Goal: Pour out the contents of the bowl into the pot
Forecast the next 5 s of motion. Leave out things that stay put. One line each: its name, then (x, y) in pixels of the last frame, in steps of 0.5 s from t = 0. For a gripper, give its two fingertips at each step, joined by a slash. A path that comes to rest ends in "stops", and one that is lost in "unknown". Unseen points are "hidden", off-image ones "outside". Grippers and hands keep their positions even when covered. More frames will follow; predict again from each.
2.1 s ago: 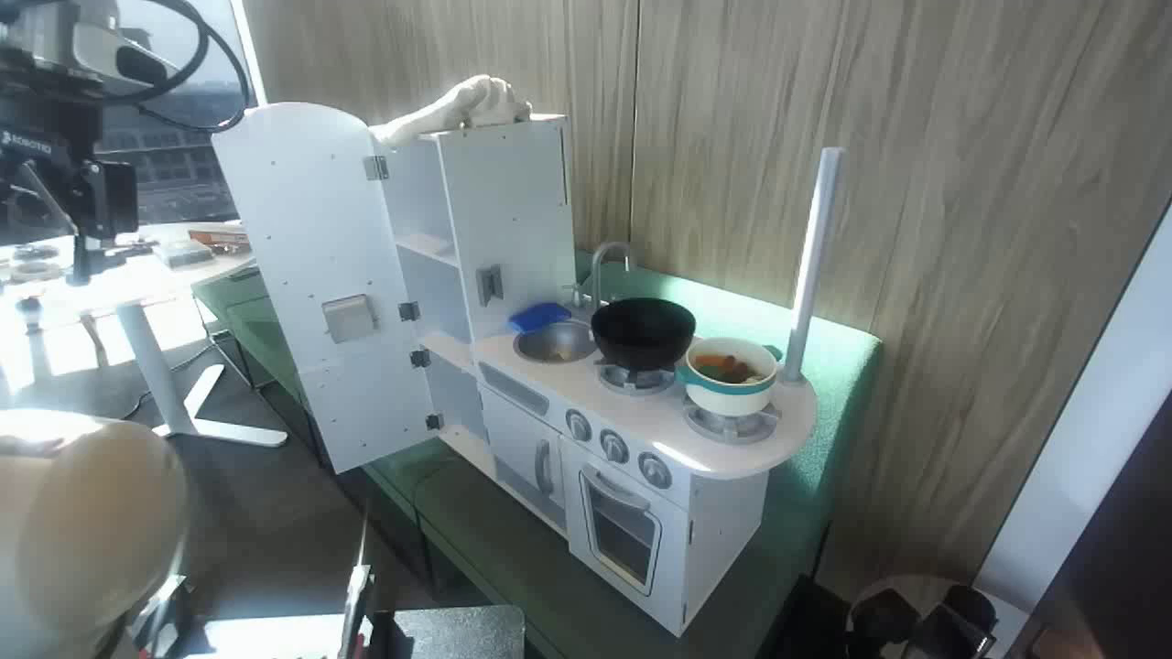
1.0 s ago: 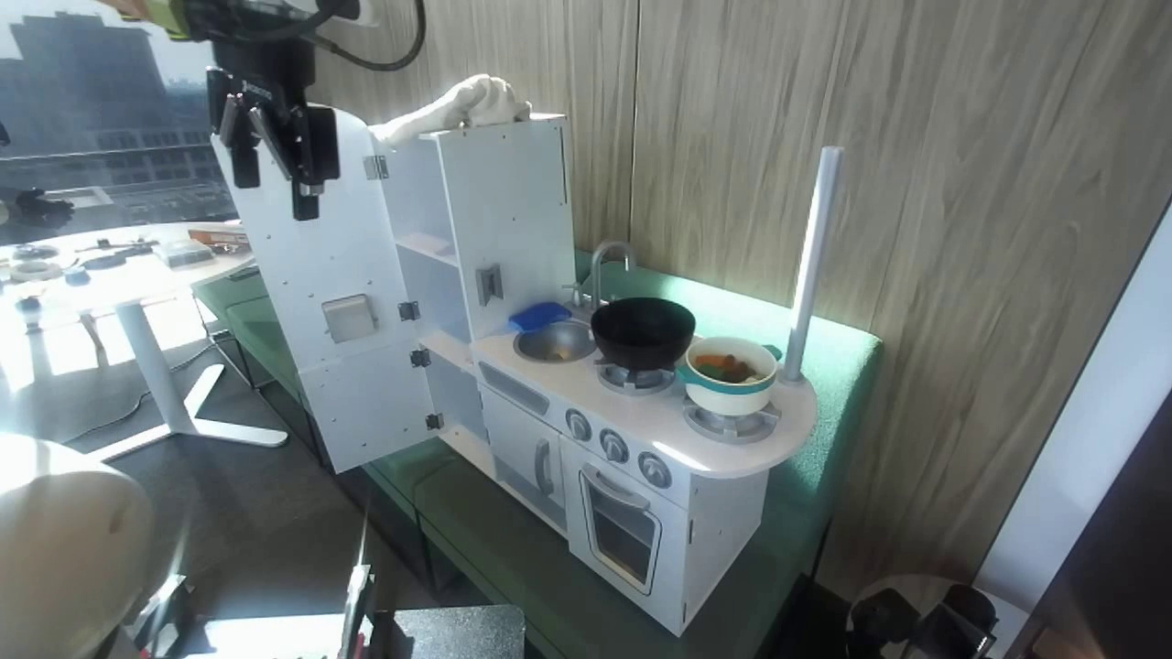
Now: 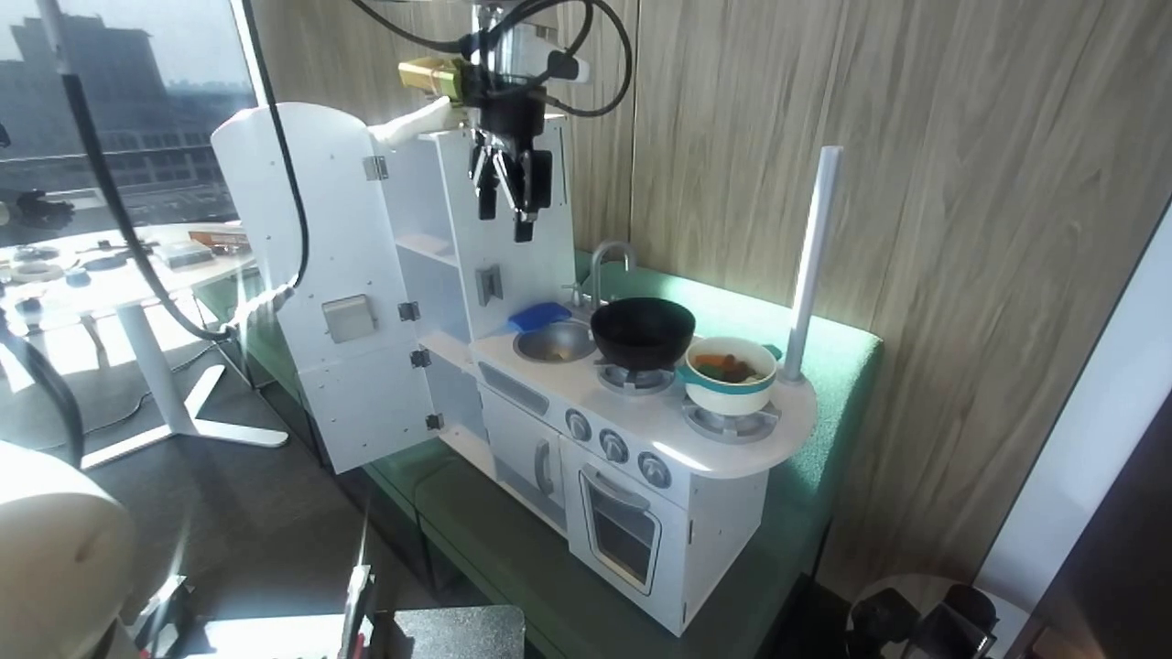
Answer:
white bowl with teal rim: (731, 377) (731, 377) (731, 377) (731, 377) (731, 377) (731, 377) (731, 377) (734, 375) (753, 367) (771, 358) (770, 330)
gripper: (524, 239)/(490, 220) (560, 310)/(532, 282) (559, 312)/(533, 282) (632, 306)/(619, 274) (696, 360)/(700, 325) (708, 385)/(727, 353) (701, 393)/(725, 363) (691, 405)/(716, 378) (695, 418)/(708, 407) (734, 403)/(735, 402) (768, 361)/(769, 359)

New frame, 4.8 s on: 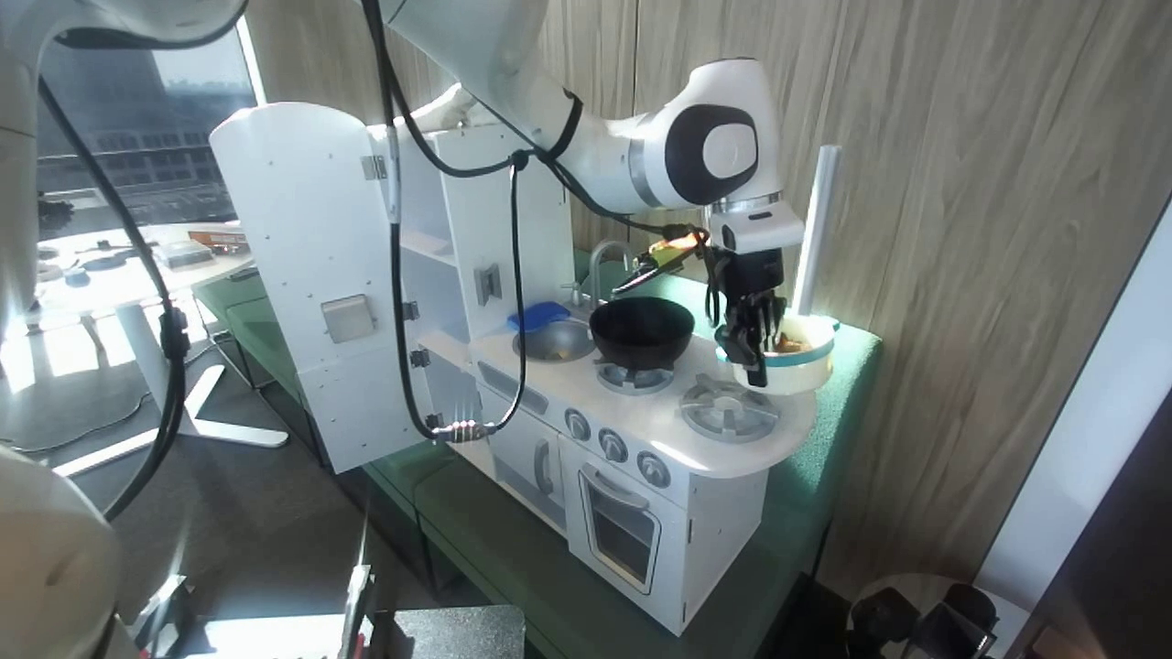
white bowl with teal rim: (782, 353) (751, 295) (720, 236) (697, 234) (692, 255) (681, 269) (675, 264) (667, 259) (652, 265) stops
gripper: (759, 385)/(761, 384) (760, 310)/(761, 309) (717, 262)/(718, 260) (695, 255)/(696, 254) (689, 273)/(690, 272) (677, 280)/(678, 280) (670, 274)/(671, 275) (665, 249)/(666, 250) (651, 247)/(651, 249) stops

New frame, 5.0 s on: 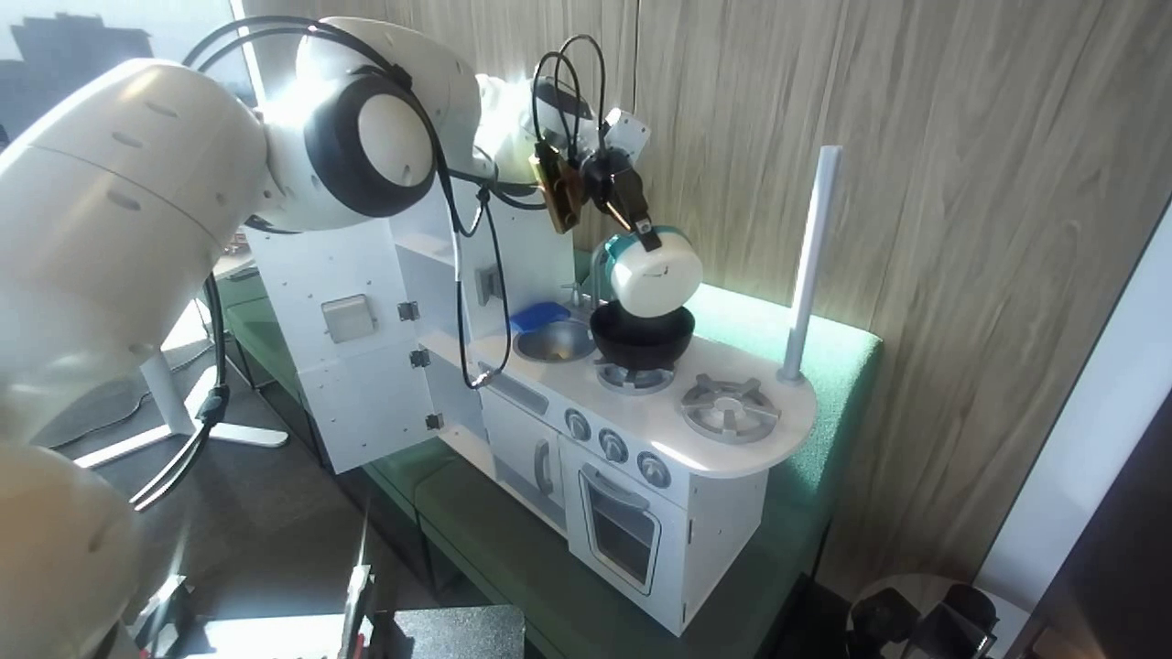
white bowl with teal rim: (654, 273) (662, 264) (669, 256) (675, 249) (672, 249) (689, 246) (703, 238) (709, 218) (715, 195) (714, 172) (708, 197)
gripper: (655, 245)/(656, 248) (660, 253)/(661, 256) (668, 232)/(668, 235) (676, 213)/(676, 216) (679, 221)/(679, 223) (706, 217)/(707, 219) (703, 219)/(703, 221) (690, 205)/(691, 207) (720, 175)/(721, 177) (724, 159)/(724, 160) (716, 203)/(716, 203)

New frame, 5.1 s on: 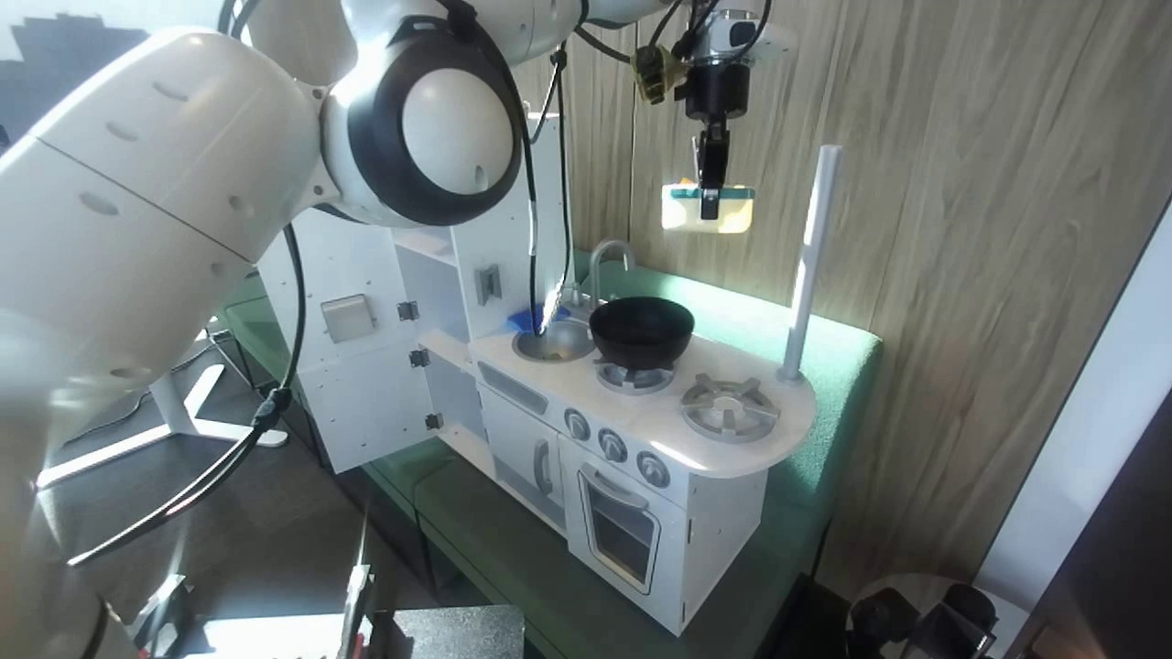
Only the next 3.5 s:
white bowl with teal rim: (707, 207) (730, 236) (749, 267) (734, 307) (718, 346) (714, 357) (714, 352) (739, 350)
gripper: (712, 219)/(712, 219) (709, 270)/(710, 269) (732, 284)/(733, 284) (715, 311)/(716, 311) (691, 354)/(692, 354) (689, 365)/(690, 366) (691, 386)/(708, 388) (729, 374)/(763, 364)

